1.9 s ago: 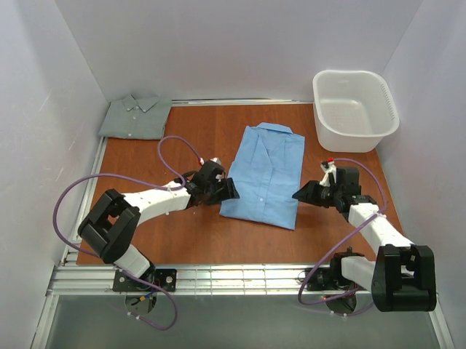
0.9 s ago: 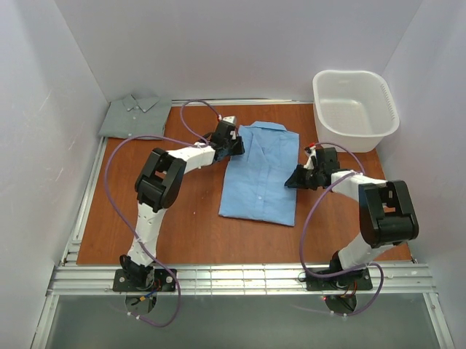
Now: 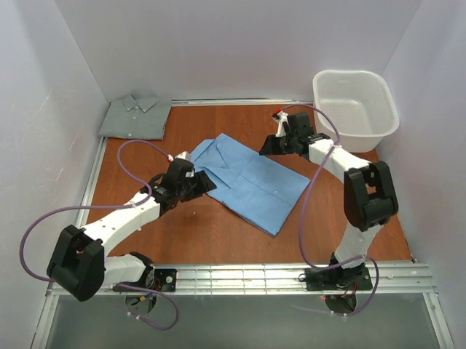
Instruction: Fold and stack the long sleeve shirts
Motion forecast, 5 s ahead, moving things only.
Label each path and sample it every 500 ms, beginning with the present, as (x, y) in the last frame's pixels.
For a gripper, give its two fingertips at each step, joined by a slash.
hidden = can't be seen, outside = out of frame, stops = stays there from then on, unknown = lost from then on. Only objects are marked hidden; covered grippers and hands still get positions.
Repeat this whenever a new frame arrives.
left gripper: (216, 188)/(205, 172) (225, 194)/(216, 179) (233, 200)/(226, 185) (234, 200)/(227, 185) (242, 176)/(233, 162) (259, 153)/(250, 138) (262, 160)/(254, 147) (263, 159)/(254, 147) (267, 177)/(265, 165) (271, 207)/(278, 194) (267, 234)/(267, 221)
right gripper: (259, 153)/(266, 141) (255, 182)/(262, 170) (251, 211)/(257, 198) (259, 224)/(266, 211) (273, 205)/(282, 193) (276, 169)/(288, 160) (274, 169)/(286, 162) (291, 179)/(301, 175) (301, 186)/(314, 180) (302, 191)/(318, 180) (303, 197)/(319, 185)

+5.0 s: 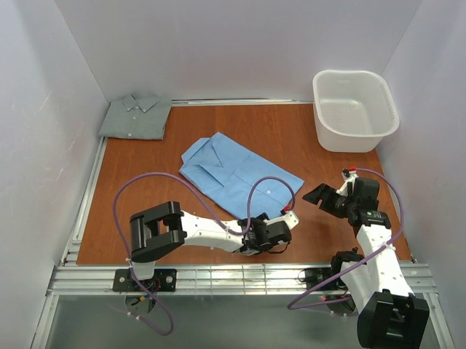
light blue shirt: (242, 182) (242, 182) (243, 183) (244, 186) (244, 189) (246, 191) (250, 192) (252, 191) (257, 186) (257, 186) (251, 190)
left gripper: (267, 234)/(267, 221) (267, 234)/(267, 221) (268, 234)/(267, 221) (273, 236)/(271, 222) (279, 236)/(275, 223) (262, 200)/(262, 185) (209, 179)/(206, 164) (196, 183)/(194, 172) (202, 197)/(200, 187) (210, 207)/(207, 194) (214, 209)/(209, 194)
right gripper: (303, 197)/(319, 185) (295, 200)/(311, 189) (287, 202)/(302, 193) (279, 198)/(294, 192) (277, 201)/(292, 195) (280, 196)/(292, 191) (290, 192)/(297, 184) (292, 186)/(297, 179) (292, 170)/(292, 163) (276, 159)/(274, 154) (254, 169)/(251, 164)

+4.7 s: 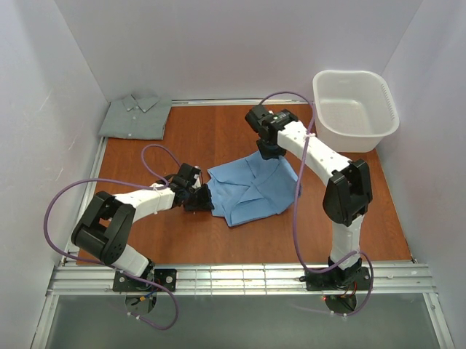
light blue shirt: (254, 188) (249, 191) (244, 193) stops
left gripper: (213, 209)/(209, 194) (214, 209)/(209, 194) (215, 210)/(209, 195) (214, 211)/(209, 195) (214, 211)/(208, 195) (217, 199)/(210, 183) (224, 179)/(212, 163) (228, 167)/(215, 150) (222, 169)/(215, 154) (223, 172)/(216, 158) (236, 196)/(228, 182)
right gripper: (267, 159)/(264, 154) (245, 175)/(242, 171) (224, 192)/(221, 187) (226, 197)/(222, 187) (228, 202)/(224, 187) (235, 199)/(234, 183) (246, 190)/(250, 177) (244, 198)/(254, 185) (229, 219)/(237, 206) (233, 224)/(241, 212) (253, 215)/(262, 204)

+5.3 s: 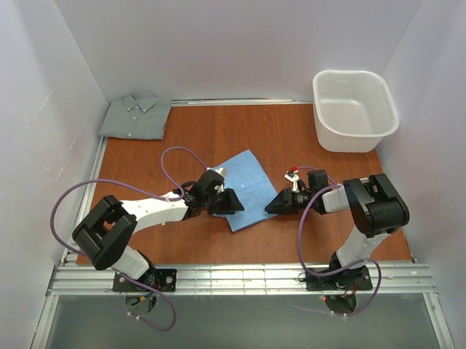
light blue shirt: (243, 192) (244, 192) (244, 192) (244, 192) (243, 192) (243, 192) (241, 191) (238, 175) stops
left gripper: (244, 210)/(235, 196) (234, 180)/(220, 165) (228, 170)/(216, 155) (227, 170)/(217, 155) (228, 173)/(219, 157) (228, 190)/(221, 172) (221, 193)/(221, 185) (218, 155)/(216, 151) (215, 161)/(212, 153) (212, 167)/(208, 156) (208, 176)/(206, 162)
right gripper: (265, 210)/(275, 198) (267, 182)/(279, 172) (246, 160)/(258, 150) (245, 156)/(256, 146) (259, 165)/(270, 153) (277, 185)/(285, 172) (269, 214)/(272, 201) (232, 225)/(233, 209) (238, 212)/(240, 195) (244, 199)/(247, 182) (250, 189)/(253, 172)

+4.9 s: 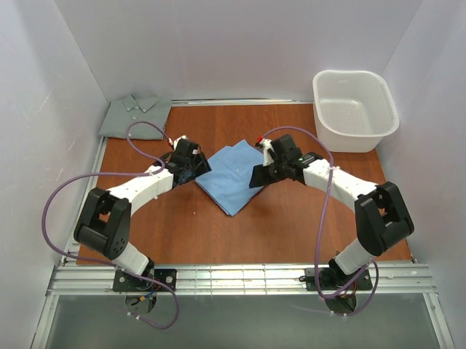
light blue shirt: (238, 175) (238, 175) (238, 175) (238, 174) (237, 173) (237, 172) (237, 173) (237, 175) (218, 167) (193, 158) (175, 150)
left gripper: (209, 172)/(205, 158) (202, 204)/(217, 191) (196, 210)/(213, 195) (189, 210)/(204, 192) (183, 209)/(195, 189) (186, 207)/(197, 187) (200, 202)/(204, 183) (211, 201)/(211, 187) (201, 184)/(203, 175) (187, 164)/(192, 158) (182, 151)/(187, 147)
right gripper: (250, 188)/(253, 171) (250, 195)/(251, 179) (243, 205)/(241, 192) (236, 215)/(229, 207) (228, 226)/(217, 221) (231, 220)/(219, 214) (232, 214)/(221, 206) (232, 214)/(221, 206) (235, 213)/(223, 204) (240, 210)/(225, 202) (247, 210)/(231, 202)

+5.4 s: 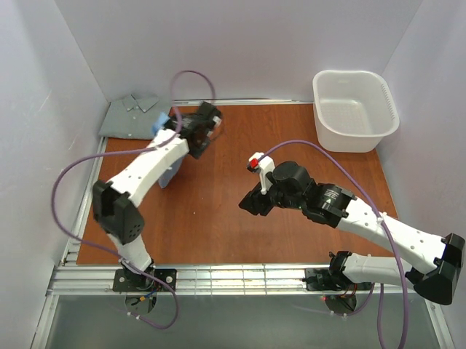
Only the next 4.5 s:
light blue shirt: (170, 148) (230, 172) (250, 190) (256, 194) (256, 195) (256, 195) (252, 196) (246, 197) stops
left gripper: (191, 151)/(195, 149) (262, 195)/(267, 191) (283, 210)/(289, 203) (277, 199)/(279, 184) (243, 174)/(239, 155) (224, 174)/(219, 157) (222, 197)/(215, 182) (221, 204)/(210, 188) (219, 187)/(212, 171) (218, 170)/(213, 153)
right gripper: (256, 214)/(240, 205) (280, 213)/(266, 198) (300, 211)/(291, 193) (301, 205)/(294, 189) (295, 199)/(292, 188) (291, 197)/(303, 186) (279, 194)/(289, 182) (270, 185)/(278, 172) (272, 181)/(279, 168) (273, 177)/(280, 164)

